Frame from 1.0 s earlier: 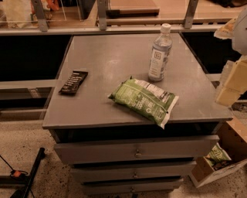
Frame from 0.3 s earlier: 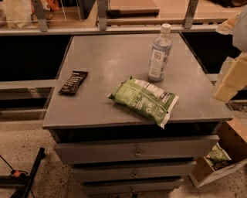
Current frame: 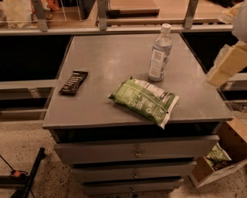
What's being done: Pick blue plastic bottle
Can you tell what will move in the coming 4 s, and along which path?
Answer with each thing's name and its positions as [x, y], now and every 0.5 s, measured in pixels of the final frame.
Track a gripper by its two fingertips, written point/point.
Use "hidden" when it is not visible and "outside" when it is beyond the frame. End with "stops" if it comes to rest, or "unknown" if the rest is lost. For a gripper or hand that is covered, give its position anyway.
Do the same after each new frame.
clear plastic water bottle: [160, 55] [160, 55] [160, 55] [160, 55] [160, 55] [160, 55] [160, 55] [161, 52] [163, 49]
robot gripper: [206, 85]/[219, 18] [199, 64]/[220, 4] [189, 49]/[211, 2] [176, 48]/[196, 8] [168, 53]/[184, 19] [162, 57]/[175, 26] [157, 56]/[166, 31] [156, 51]/[164, 32] [156, 47]/[162, 34]

